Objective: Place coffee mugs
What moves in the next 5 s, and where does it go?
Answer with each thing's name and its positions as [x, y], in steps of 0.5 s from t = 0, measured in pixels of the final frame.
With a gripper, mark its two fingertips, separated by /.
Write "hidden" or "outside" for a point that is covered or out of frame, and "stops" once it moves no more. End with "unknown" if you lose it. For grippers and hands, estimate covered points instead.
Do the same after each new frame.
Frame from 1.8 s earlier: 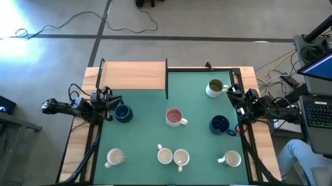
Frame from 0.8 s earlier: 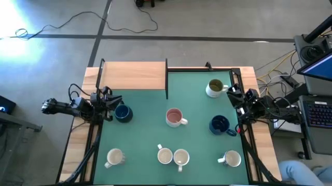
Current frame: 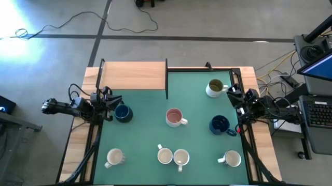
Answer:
robot's left gripper: [122, 97]/[122, 98] [122, 97]/[122, 98] [122, 97]/[122, 98] [122, 97]/[122, 98] [122, 97]/[122, 98] [122, 97]/[122, 98] [122, 97]/[122, 98] [122, 97]/[122, 98] [122, 97]/[122, 98] [125, 98]/[125, 99] [140, 104]/[141, 105]

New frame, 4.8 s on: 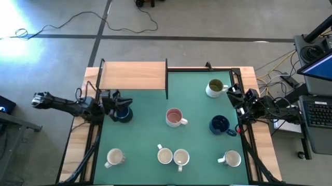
dark teal mug: [123, 113] [123, 113] [123, 113] [123, 113] [123, 113] [123, 113] [123, 113] [123, 113] [125, 113] [125, 110] [121, 98]
robot's left gripper: [134, 100]/[134, 101] [146, 108]/[147, 109] [141, 111]/[142, 112] [138, 116]/[139, 116] [128, 114]/[131, 116] [124, 111]/[128, 115] [127, 115]/[131, 118] [128, 118]/[128, 118] [132, 123]/[132, 123] [135, 121]/[135, 121] [127, 107]/[127, 108]

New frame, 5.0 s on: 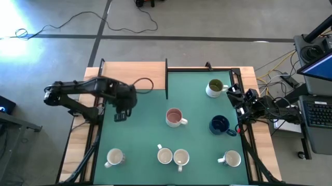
dark teal mug: [121, 98] [118, 84] [116, 74] [115, 72] [114, 70] [113, 67] [111, 64] [110, 62] stops
robot's left gripper: [127, 107]/[127, 108] [123, 92]/[123, 92] [120, 82]/[120, 82] [120, 79]/[121, 80] [118, 72]/[120, 74] [118, 68]/[120, 70] [116, 65]/[118, 67] [116, 63]/[117, 65] [115, 63]/[116, 65] stops

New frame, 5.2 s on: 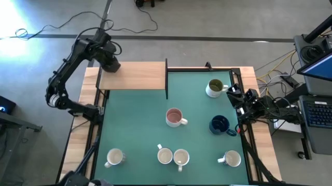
white mug with blue pattern: [165, 155] [165, 155] [165, 155] [165, 155] [165, 155] [165, 155] [165, 155] [164, 154] [161, 149] [155, 136] [147, 110]
robot's left gripper: [111, 62]/[114, 65] [111, 64]/[114, 66] [129, 80]/[132, 83] [144, 114]/[145, 119] [157, 133]/[157, 138] [165, 145]/[165, 151] [166, 146]/[165, 152] [165, 148]/[165, 149] [164, 144]/[164, 144] [158, 129]/[158, 129] [150, 102]/[150, 102]

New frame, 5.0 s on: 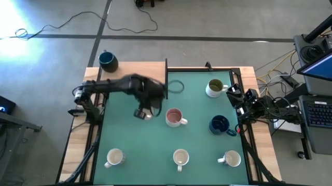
white mug with blue pattern: [147, 112] [144, 87] [138, 73] [131, 65] [129, 63] [129, 63] [128, 62] [127, 61] stops
robot's left gripper: [150, 104]/[150, 104] [145, 78]/[145, 78] [136, 65]/[136, 65] [128, 59]/[128, 59] [125, 56]/[126, 56] [126, 55]/[126, 56] [126, 55]/[126, 56] [124, 53]/[125, 54] [124, 53]/[124, 54] [123, 54]/[123, 55] [121, 54]/[122, 55]

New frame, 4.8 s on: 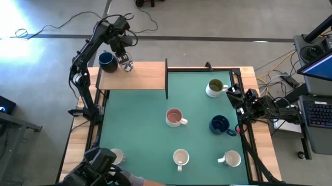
white mug with pink inside: [175, 118] [175, 118] [175, 118] [175, 118] [175, 118] [175, 118] [174, 118] [171, 119] [164, 120] [154, 116] [148, 114]
robot's left gripper: [121, 54]/[122, 55] [122, 53]/[123, 54] [124, 51]/[126, 54] [142, 65]/[143, 68] [156, 92]/[157, 96] [162, 104]/[164, 108] [168, 108]/[170, 112] [168, 109]/[169, 111] [161, 112]/[161, 112] [148, 109]/[148, 109] [137, 108]/[139, 109]

